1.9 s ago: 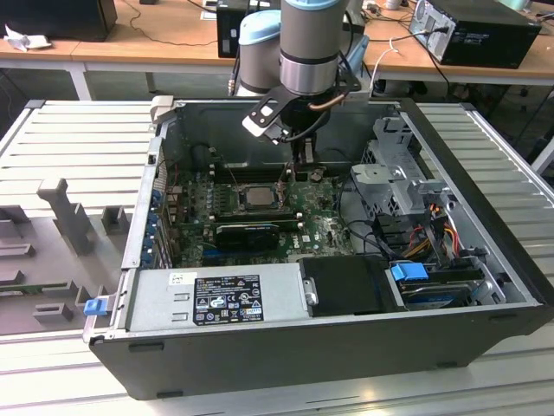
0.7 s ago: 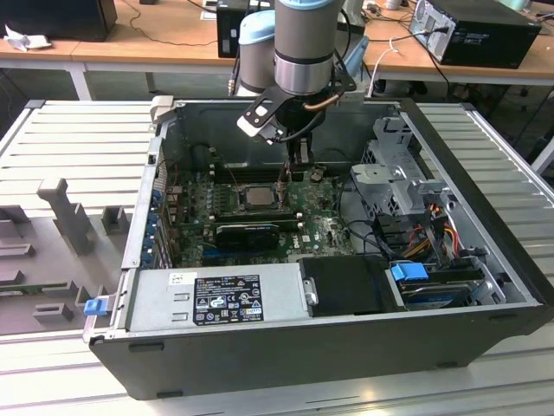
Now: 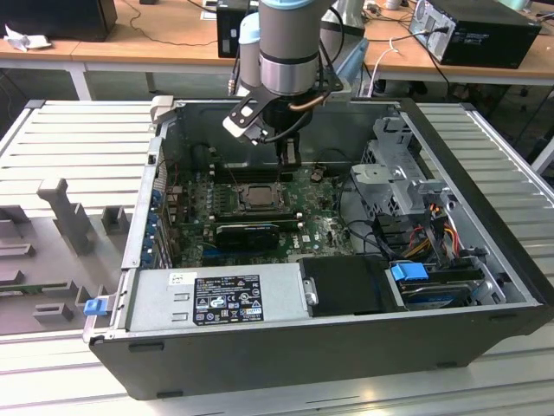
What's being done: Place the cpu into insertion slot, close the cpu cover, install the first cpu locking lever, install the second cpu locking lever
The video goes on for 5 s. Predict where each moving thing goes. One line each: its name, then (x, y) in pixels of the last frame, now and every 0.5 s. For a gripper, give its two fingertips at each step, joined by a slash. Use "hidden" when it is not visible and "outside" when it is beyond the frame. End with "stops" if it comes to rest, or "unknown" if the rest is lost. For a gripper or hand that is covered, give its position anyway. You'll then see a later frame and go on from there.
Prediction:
gripper: (284, 183)/(284, 182) (280, 184)/(280, 184) (278, 187)/(278, 187) (273, 189)/(272, 189) (267, 190)/(267, 190) (264, 190)/(264, 190) stops

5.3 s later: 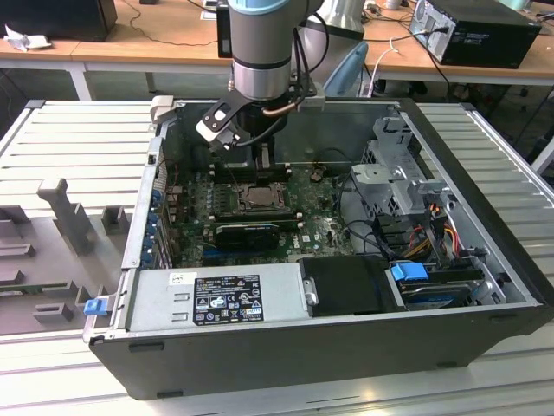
gripper: (262, 186)/(262, 186) (262, 185)/(262, 185) (262, 184)/(262, 184) (263, 180)/(263, 180) (263, 175)/(263, 175) (263, 173)/(263, 172) stops

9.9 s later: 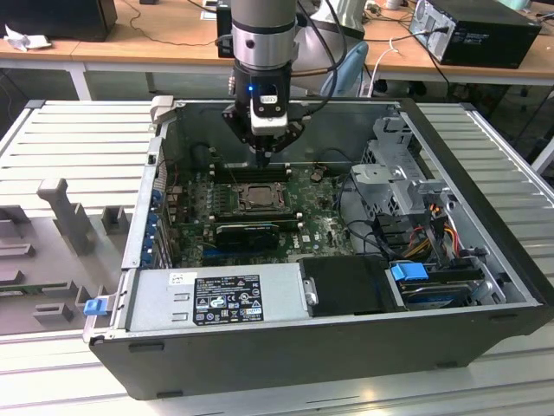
gripper: (262, 168)/(262, 168) (262, 168)/(262, 168) (262, 168)/(261, 168) (261, 168)/(261, 168) (261, 168)/(260, 168) (254, 170)/(254, 170) (249, 171)/(249, 171) (236, 172)/(235, 172) (222, 172)/(222, 172) (217, 172)/(216, 172) (217, 169)/(216, 169)

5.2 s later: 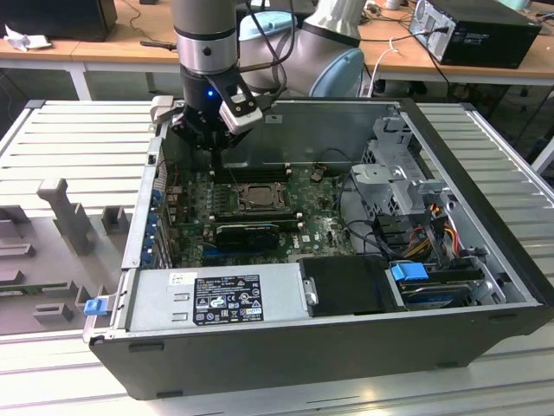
metal CPU locking lever: (229, 172) (231, 171) (233, 171) (236, 171) (240, 171) (253, 175) (255, 176) stops
gripper: (217, 168)/(216, 168) (217, 166)/(216, 166) (218, 166)/(218, 166) (224, 165)/(224, 165) (233, 165)/(233, 165) (245, 166)/(245, 166) (254, 164)/(254, 164) (256, 168)/(256, 168) (259, 172)/(259, 172) (262, 173)/(262, 173) (264, 176)/(264, 176)

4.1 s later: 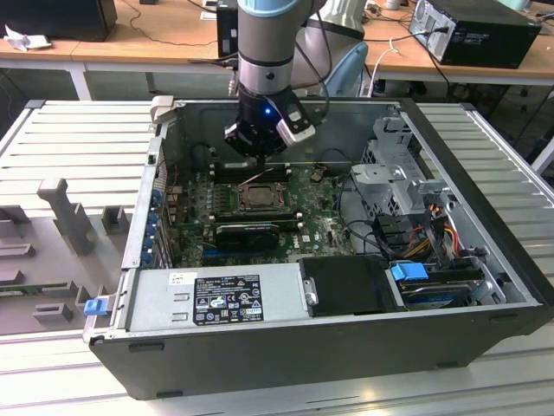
gripper: (260, 172)/(259, 172) (263, 174)/(262, 174) (264, 177)/(264, 177) (266, 179)/(265, 179) (266, 181)/(266, 181) (266, 182)/(266, 182) stops

